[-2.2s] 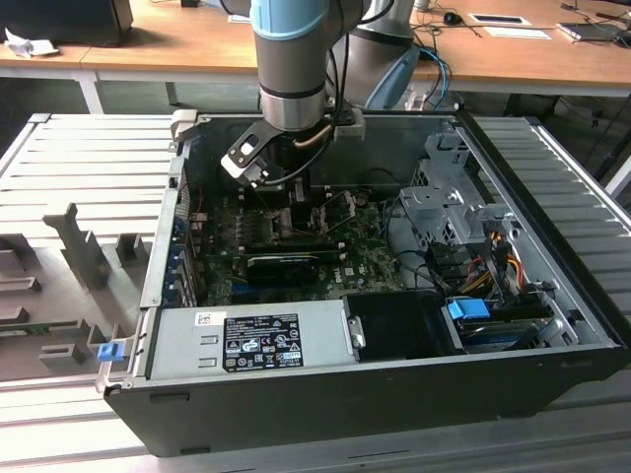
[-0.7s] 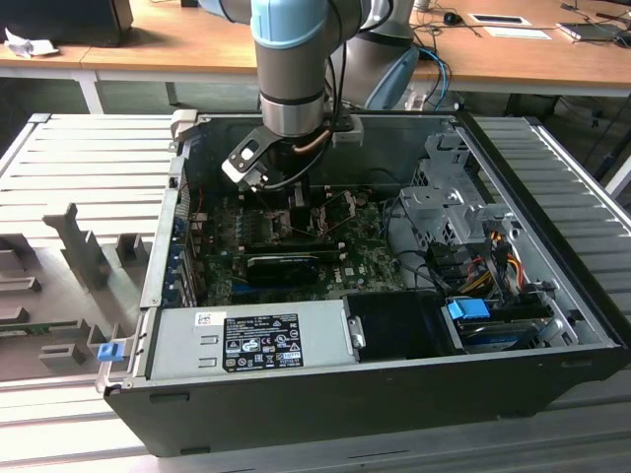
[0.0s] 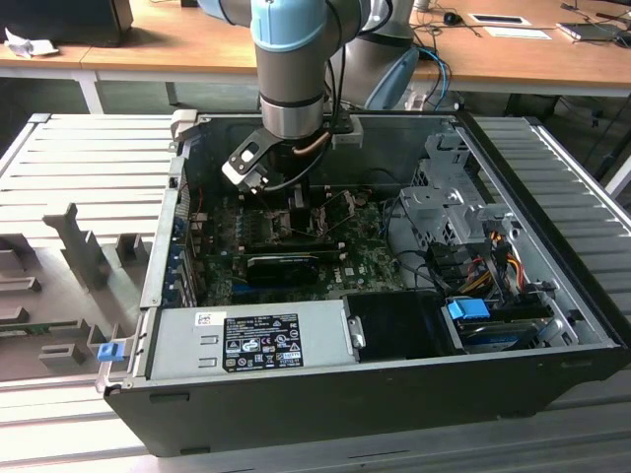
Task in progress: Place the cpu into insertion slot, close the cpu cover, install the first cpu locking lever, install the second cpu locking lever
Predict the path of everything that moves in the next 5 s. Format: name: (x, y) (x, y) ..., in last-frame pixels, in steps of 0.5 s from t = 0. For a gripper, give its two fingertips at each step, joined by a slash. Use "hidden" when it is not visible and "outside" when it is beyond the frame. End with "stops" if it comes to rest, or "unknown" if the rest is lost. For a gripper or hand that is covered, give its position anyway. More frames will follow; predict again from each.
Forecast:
gripper: (304, 248)/(301, 227) (305, 249)/(301, 225) (305, 249)/(301, 224) (306, 248)/(302, 224) (307, 247)/(303, 223) (307, 243)/(303, 219) (307, 239)/(305, 228) (306, 231)/(306, 231) (306, 228)/(306, 228) (313, 215)/(313, 215) (318, 215)/(318, 215)

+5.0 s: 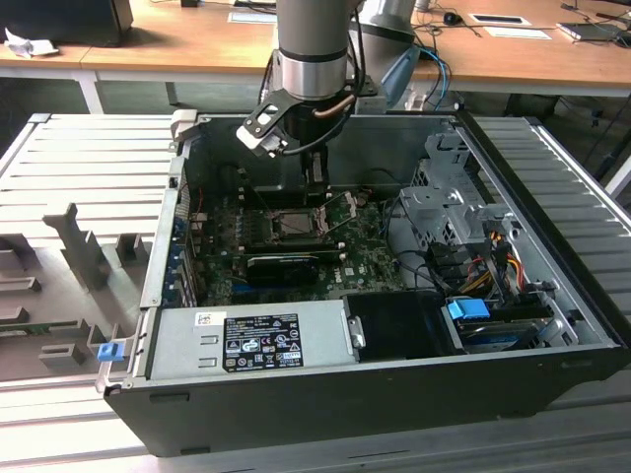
gripper: (318, 215)/(318, 215) (321, 215)/(321, 215) (323, 215)/(323, 214) (325, 215)/(325, 214) (328, 214)/(328, 214) (333, 213)/(333, 213) (333, 210)/(333, 209) (338, 206)/(337, 206) (344, 206)/(344, 205) (352, 205)/(352, 204) (357, 204)/(357, 204)

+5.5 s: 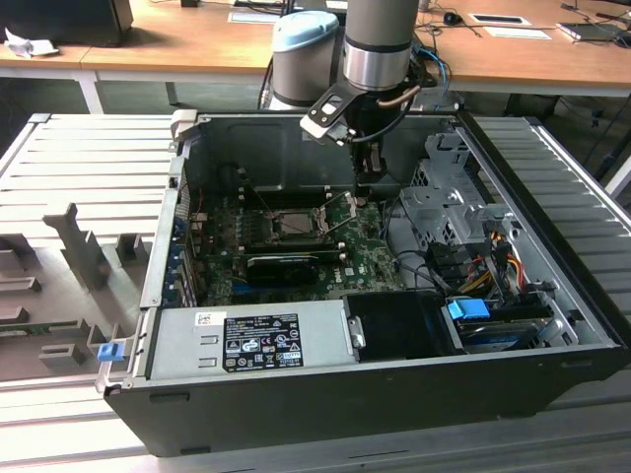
metal CPU socket cover: (338, 211) (338, 211) (338, 211) (336, 210) (335, 209) (334, 209) (332, 208) (331, 208) (328, 207) stops
gripper: (369, 203)/(369, 203) (375, 203)/(375, 202) (376, 204)/(376, 204) (374, 209)/(374, 209) (369, 210)/(369, 210) (361, 210)/(361, 210) (358, 211)/(358, 210) (354, 211)/(354, 211) (349, 211)/(349, 211) (345, 212)/(345, 211) (343, 212)/(343, 211)

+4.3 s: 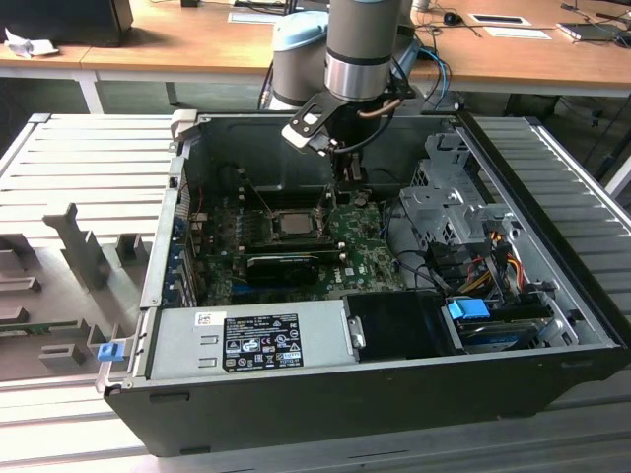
metal CPU socket cover: (326, 207) (325, 207) (324, 207) (322, 207) (321, 207) (321, 207) (320, 207) (314, 211) (300, 221) stops
gripper: (347, 211)/(347, 211) (344, 212)/(344, 211) (342, 212)/(342, 212) (339, 212)/(339, 212) (338, 212)/(338, 212) (338, 212)/(337, 212) (336, 212)/(336, 212) (335, 212)/(335, 212) (333, 212)/(332, 212) stops

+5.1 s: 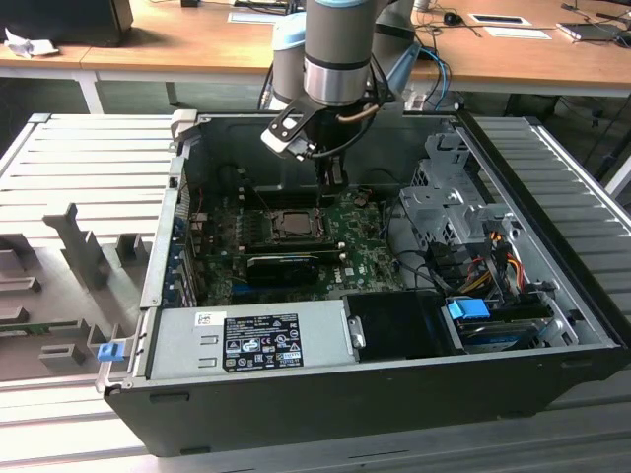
gripper: (330, 216)/(330, 215) (328, 218)/(328, 218) (318, 220)/(318, 220) (306, 221)/(306, 221) (298, 222)/(298, 222) (297, 222)/(297, 222) (297, 222)/(297, 222) (297, 220)/(297, 220) (297, 217)/(297, 216) (297, 211)/(297, 211) (297, 205)/(297, 205)

